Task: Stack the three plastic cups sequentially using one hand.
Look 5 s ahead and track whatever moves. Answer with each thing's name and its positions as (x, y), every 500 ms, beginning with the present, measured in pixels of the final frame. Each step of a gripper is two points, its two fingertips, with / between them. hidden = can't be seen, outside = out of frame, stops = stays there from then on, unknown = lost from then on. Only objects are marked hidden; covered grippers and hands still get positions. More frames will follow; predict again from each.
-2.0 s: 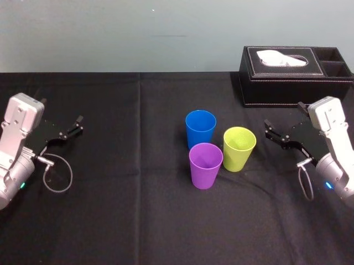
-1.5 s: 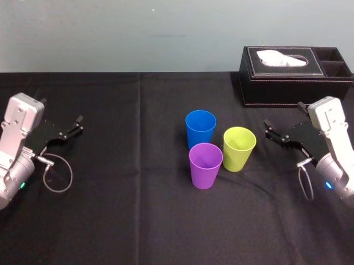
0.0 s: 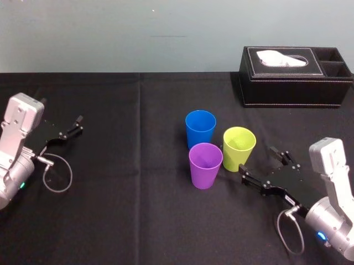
lime green plastic cup: (238, 149) (238, 149) (238, 149) (238, 149) (237, 148) (234, 147) (233, 142) (224, 124) (215, 105) (207, 96) (203, 101)
robot's right gripper: (240, 166)/(269, 151) (228, 158)/(257, 144) (223, 154)/(251, 140) (220, 150)/(248, 137) (220, 145)/(248, 133) (221, 145)/(247, 134) (223, 143)/(244, 134) (225, 113)/(246, 100) (202, 99)/(222, 85) (189, 96)/(209, 82) (185, 102)/(204, 88)

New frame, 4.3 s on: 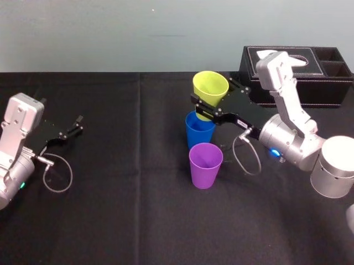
lime green plastic cup: (209, 94) (205, 99) (200, 104) (200, 111) (200, 112) (200, 126) stops
robot's right gripper: (192, 95)/(212, 81) (186, 99)/(205, 85) (184, 105)/(202, 91) (184, 111)/(202, 97) (184, 113)/(203, 99) (182, 115)/(206, 97) (187, 108)/(212, 89) (211, 107)/(239, 89) (238, 155)/(265, 134) (224, 187)/(247, 163) (208, 186)/(229, 162)

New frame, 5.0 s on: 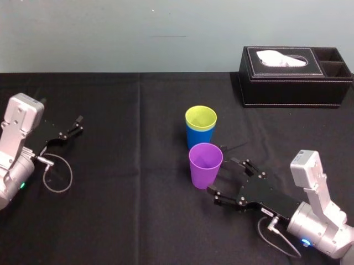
purple plastic cup: (205, 165) (205, 165) (205, 165) (205, 165) (204, 165) (204, 165) (203, 164) (205, 153) (206, 119) (203, 101) (202, 103)
robot's right gripper: (208, 186)/(229, 162) (197, 180)/(219, 157) (193, 173)/(216, 151) (189, 170)/(211, 149) (185, 166)/(208, 145) (184, 166)/(207, 145) (186, 163)/(205, 146) (189, 153)/(206, 136) (190, 116)/(208, 100) (186, 94)/(205, 80) (184, 93)/(202, 79)

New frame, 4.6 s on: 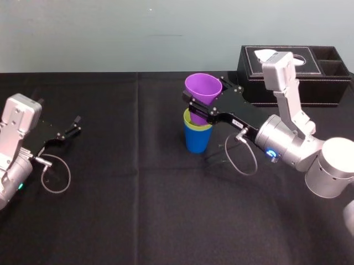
purple plastic cup: (202, 98) (202, 105) (202, 111) (201, 118) (202, 123) stops
robot's right gripper: (186, 93)/(204, 79) (183, 94)/(202, 80) (185, 104)/(202, 91) (185, 112)/(202, 99) (182, 114)/(205, 97) (200, 103)/(227, 87) (247, 102)/(281, 93) (246, 119)/(278, 109) stops

